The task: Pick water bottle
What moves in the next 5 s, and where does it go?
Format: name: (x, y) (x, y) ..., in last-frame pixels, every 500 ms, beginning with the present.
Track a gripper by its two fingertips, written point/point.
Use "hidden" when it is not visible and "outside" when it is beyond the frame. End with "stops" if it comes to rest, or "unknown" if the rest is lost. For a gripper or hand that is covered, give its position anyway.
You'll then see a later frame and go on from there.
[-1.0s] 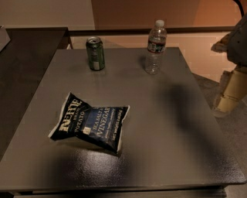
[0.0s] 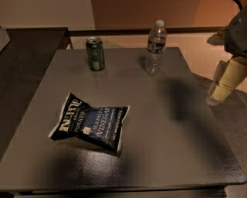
clear plastic water bottle: (156, 48) (156, 48) (156, 48) (156, 48) (156, 48) (156, 48) (156, 48) (156, 48) (157, 46) (158, 38) (158, 24)
robot gripper: (211, 102)/(209, 41) (199, 92)/(204, 36) (185, 80)/(200, 30) (175, 69)/(195, 29) (165, 61)/(187, 29) (158, 58)/(178, 32) (151, 58)/(169, 34) (150, 54)/(164, 35) (151, 48)/(159, 38) (151, 39)/(159, 29) (151, 26)/(159, 15)

